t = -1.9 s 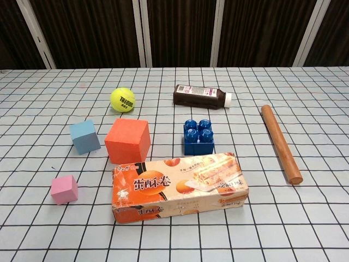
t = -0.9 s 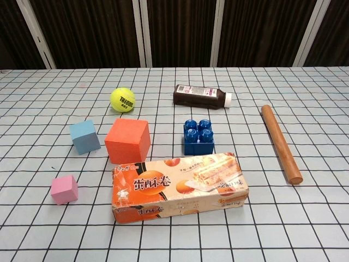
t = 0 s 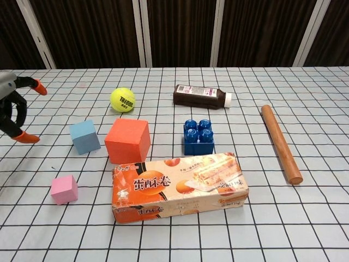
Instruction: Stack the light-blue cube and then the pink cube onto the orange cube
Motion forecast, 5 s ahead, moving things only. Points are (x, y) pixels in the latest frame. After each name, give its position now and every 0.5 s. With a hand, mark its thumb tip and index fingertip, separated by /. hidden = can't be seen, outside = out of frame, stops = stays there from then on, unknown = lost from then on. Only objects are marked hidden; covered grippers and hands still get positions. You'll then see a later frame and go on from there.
robot hand with orange fingertips: (39, 140)/(46, 94) (64, 139)/(69, 102) (71, 140)/(69, 101) (84, 145)/(80, 107) (78, 140)/(75, 103) (68, 139)/(70, 100) (71, 152)/(80, 116) (71, 147)/(79, 115) (72, 140)/(79, 116) (73, 138)/(79, 118) (73, 138)/(79, 119)

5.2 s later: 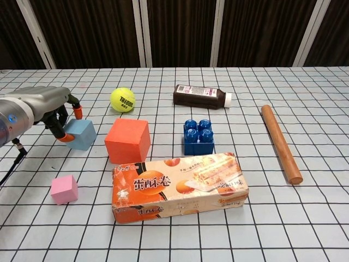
light-blue cube: (80, 134) (82, 134) (86, 116) (95, 106) (107, 109) (117, 116) (123, 118) (124, 118) (125, 118) (123, 119) (122, 120)
robot hand with orange fingertips: (74, 138)/(79, 119) (76, 136)/(82, 118) (79, 118)/(85, 99) (88, 108)/(95, 88) (100, 111)/(107, 91) (111, 118)/(117, 98) (118, 120)/(123, 100) (118, 120)/(124, 100) (120, 121)/(126, 101) (118, 121)/(124, 101) (117, 122)/(123, 102)

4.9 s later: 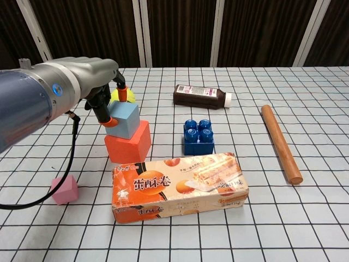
robot hand with orange fingertips: (117, 122)/(123, 102) (118, 123)/(123, 103) (119, 122)/(124, 102) (119, 119)/(124, 99) (119, 120)/(124, 99) (119, 122)/(124, 101) (120, 124)/(124, 102) (118, 128)/(124, 102) (99, 137)/(108, 103) (57, 146)/(69, 109) (45, 175)/(58, 133)

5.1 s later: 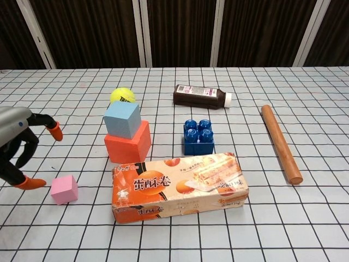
robot hand with orange fingertips: (46, 183)/(60, 140) (59, 210)/(74, 165) (56, 207)/(70, 163) (57, 200)/(68, 157) (56, 196)/(67, 154) (49, 194)/(60, 152) (48, 195)/(59, 154) (54, 200)/(64, 163) (57, 200)/(65, 168) (59, 198)/(65, 171) (61, 199)/(67, 174)

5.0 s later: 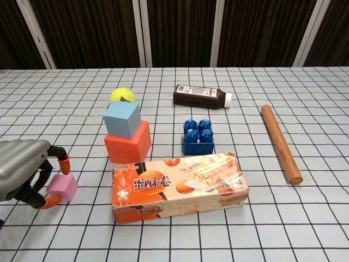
pink cube: (62, 188) (62, 188) (58, 179) (52, 135) (83, 94) (104, 88) (114, 96) (119, 99) stops
robot hand with orange fingertips: (61, 199)/(67, 174) (61, 198)/(65, 176) (57, 188)/(61, 166) (51, 143)/(55, 121) (81, 99)/(86, 81) (101, 93)/(107, 76) (112, 101)/(118, 84) (117, 104)/(123, 87) (115, 105)/(122, 88) (116, 106)/(122, 88) (115, 107)/(125, 84)

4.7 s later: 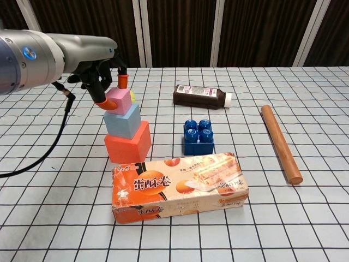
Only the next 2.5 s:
robot hand with orange fingertips: (117, 106)/(123, 89) (115, 107)/(126, 80) (88, 96)/(105, 59) (50, 79)/(71, 35) outside outside

